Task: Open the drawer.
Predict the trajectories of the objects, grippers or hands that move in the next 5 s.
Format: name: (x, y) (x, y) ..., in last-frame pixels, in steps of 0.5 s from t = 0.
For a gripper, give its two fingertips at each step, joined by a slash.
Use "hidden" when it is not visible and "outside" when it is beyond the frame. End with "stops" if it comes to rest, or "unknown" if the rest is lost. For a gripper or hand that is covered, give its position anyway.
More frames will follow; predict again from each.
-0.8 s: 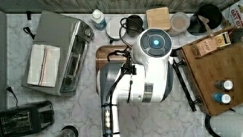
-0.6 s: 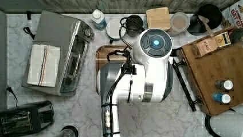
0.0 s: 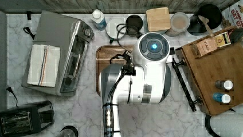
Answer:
gripper: (148, 70)/(131, 61) (154, 76)/(135, 78) (169, 81)/(151, 86) (188, 80)/(171, 87) (190, 81)/(174, 88) (189, 74)/(173, 82) (191, 74)/(175, 81) (192, 82)/(176, 87) (191, 84)/(176, 88) (187, 82)/(172, 87) (185, 84)/(171, 90)

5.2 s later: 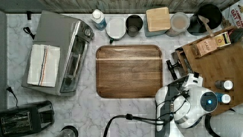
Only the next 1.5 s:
wooden drawer with black handle: (210, 75) (202, 78) (190, 83) (183, 86)
gripper: (183, 85)/(169, 91) (175, 88)/(161, 94) (161, 94)/(147, 100) (153, 97)/(138, 101)

